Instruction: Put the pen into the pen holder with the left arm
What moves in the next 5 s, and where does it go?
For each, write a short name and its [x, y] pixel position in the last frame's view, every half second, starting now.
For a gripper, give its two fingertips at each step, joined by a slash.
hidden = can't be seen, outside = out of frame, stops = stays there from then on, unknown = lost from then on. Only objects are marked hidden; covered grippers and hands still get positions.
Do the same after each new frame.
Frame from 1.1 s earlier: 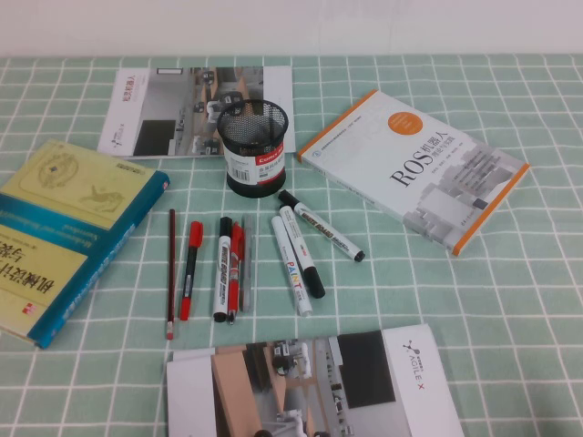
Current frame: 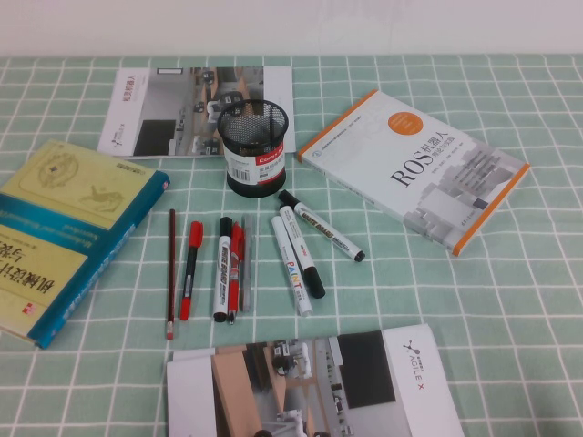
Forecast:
dark red pencil: [171, 274] [171, 274] [171, 274] [171, 274] [171, 274] [171, 274] [171, 274] [171, 274] [185, 212] [203, 134] [220, 56]
robot's left gripper: outside outside outside [50, 264]/[50, 264] [144, 251]/[144, 251] [162, 239]/[166, 239] [153, 262]/[176, 262] [160, 272]/[180, 273] [170, 273]/[172, 274] [186, 131]/[188, 131] [217, 43]/[219, 43]

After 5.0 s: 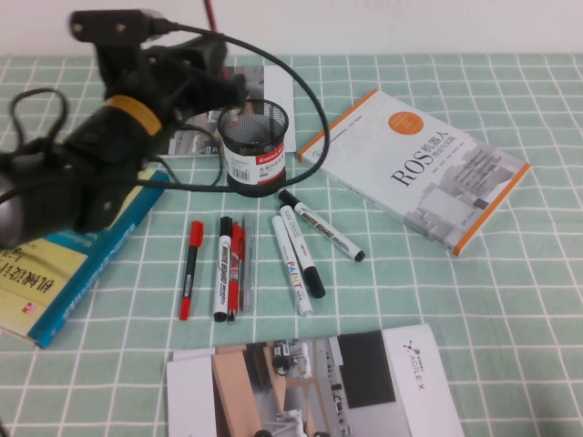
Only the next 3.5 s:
dark red pencil: [220, 56] [241, 59] [234, 102] [279, 121] [276, 117] stops
robot's left gripper: [217, 43]/[219, 43] [243, 71]/[245, 72] [232, 96]/[243, 97] [200, 90]/[227, 91] [111, 80]/[111, 80] outside outside outside

